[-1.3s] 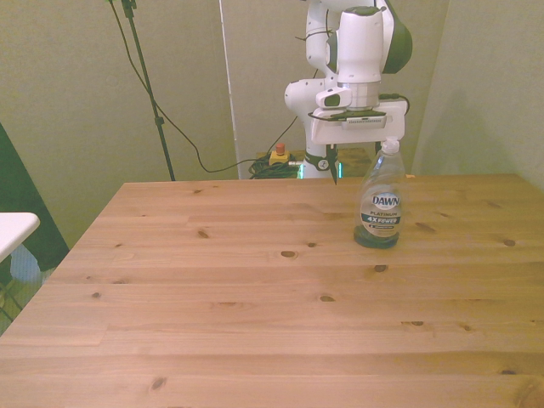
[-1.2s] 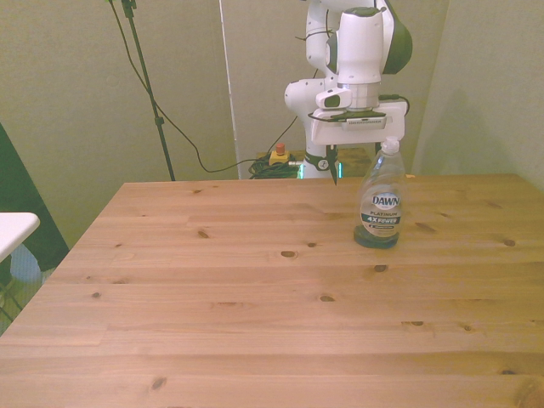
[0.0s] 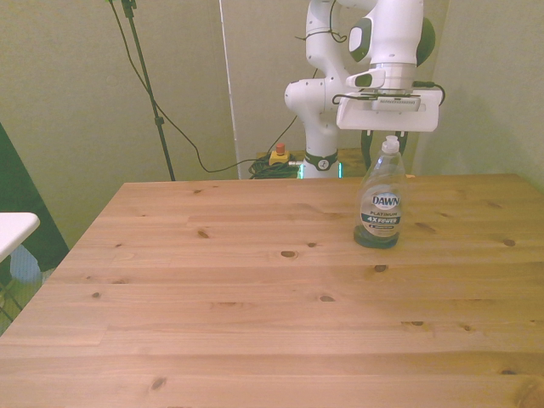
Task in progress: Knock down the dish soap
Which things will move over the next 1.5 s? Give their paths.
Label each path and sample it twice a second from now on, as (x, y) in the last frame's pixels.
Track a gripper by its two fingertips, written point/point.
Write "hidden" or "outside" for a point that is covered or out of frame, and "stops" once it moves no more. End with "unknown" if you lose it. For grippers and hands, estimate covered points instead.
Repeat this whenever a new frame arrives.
clear Dawn dish soap bottle: (382, 199) (382, 202) (390, 227) (388, 284)
robot gripper: (369, 173)/(396, 174) (375, 182)/(385, 183) (379, 204)/(383, 204) (370, 234)/(374, 234)

